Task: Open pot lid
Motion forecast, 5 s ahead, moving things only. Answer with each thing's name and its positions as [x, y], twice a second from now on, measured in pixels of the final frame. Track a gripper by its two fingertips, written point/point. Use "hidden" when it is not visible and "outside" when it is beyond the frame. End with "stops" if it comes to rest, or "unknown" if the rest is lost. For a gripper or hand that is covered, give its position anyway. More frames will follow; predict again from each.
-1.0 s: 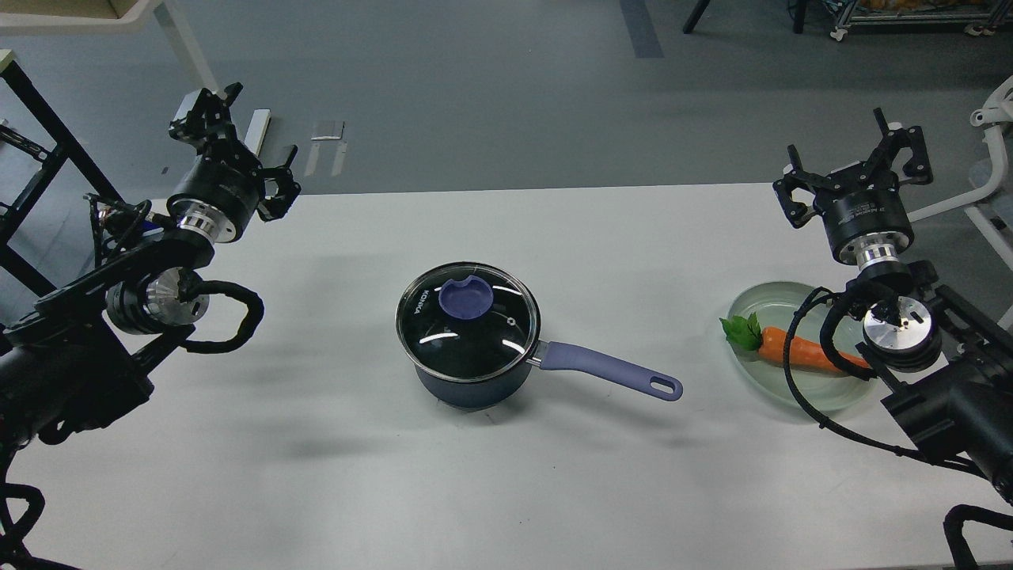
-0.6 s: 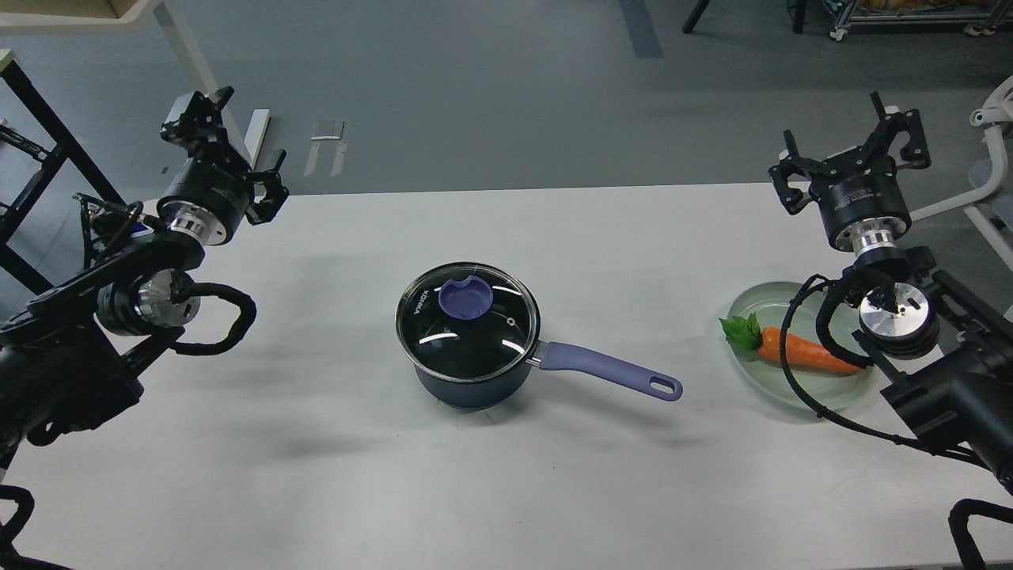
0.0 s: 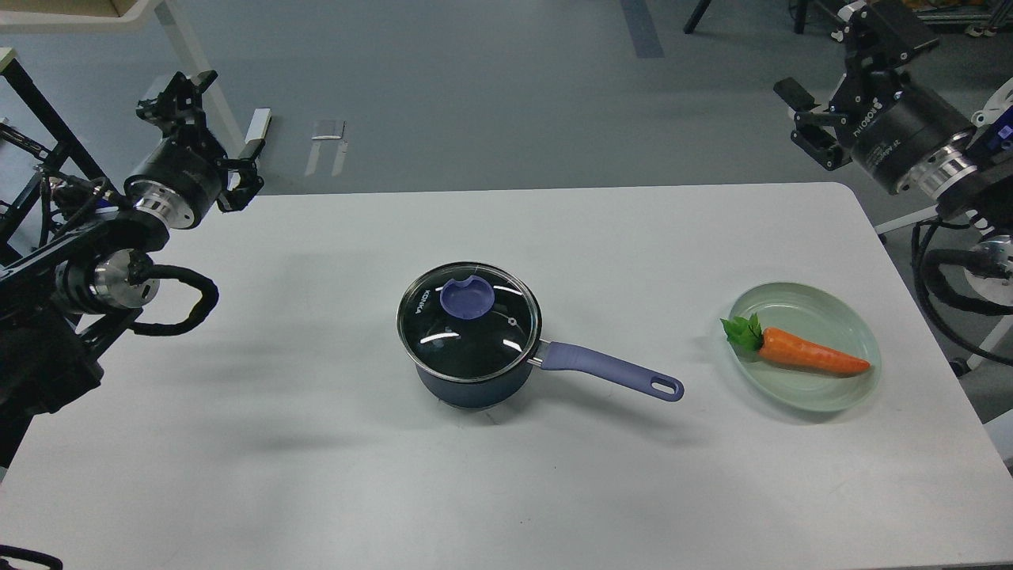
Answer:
glass lid with purple knob: [467, 321] [467, 321] [467, 321] [467, 321] [467, 321] [473, 317] [473, 317] [470, 317] [472, 317] [415, 314] [292, 321]
robot's left gripper: [213, 76]/[257, 138] [223, 78]/[266, 141] [219, 78]/[261, 141] [213, 74]/[256, 137] [215, 71]/[257, 135] [294, 52]/[308, 118] [480, 187]/[440, 184] [495, 312]/[462, 262] [481, 318]/[462, 287] [485, 292]/[470, 268] [286, 296]/[268, 277]
robot's right gripper: outside/[782, 75] [621, 243]/[660, 224] [590, 368]/[617, 323] [591, 389]/[611, 354] [589, 383]/[598, 366] stops

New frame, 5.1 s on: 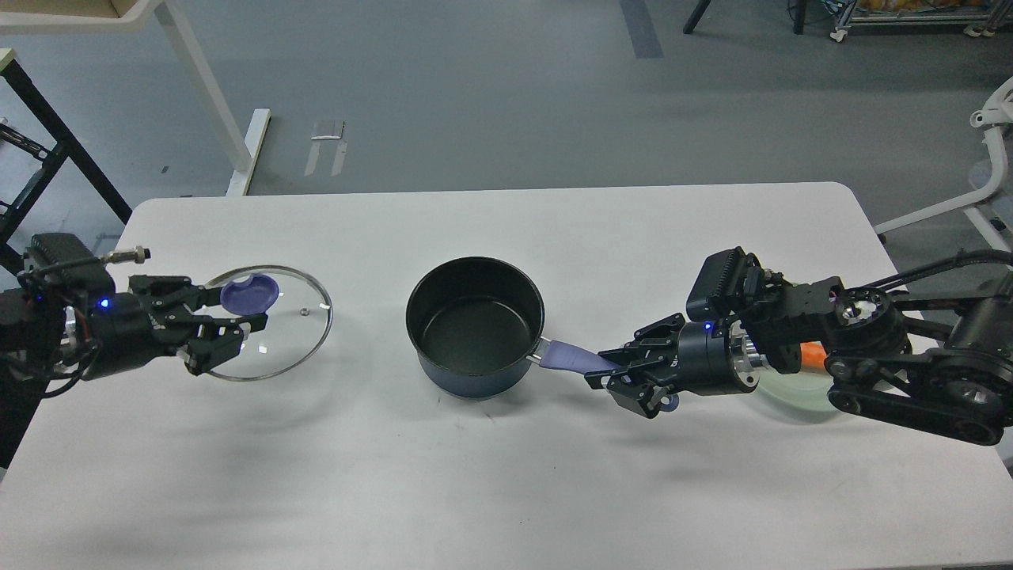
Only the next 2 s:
glass lid with purple knob: [263, 323] [238, 388] stops
robot's left gripper: [257, 328]/[238, 310] [240, 392]/[206, 366] [224, 299]/[173, 279] [140, 29]/[138, 87] [180, 4]/[217, 69]
robot's right gripper: [591, 379]/[600, 365] [591, 382]/[600, 366] [586, 387]/[614, 340] [639, 100]/[680, 106] outside/[838, 9]

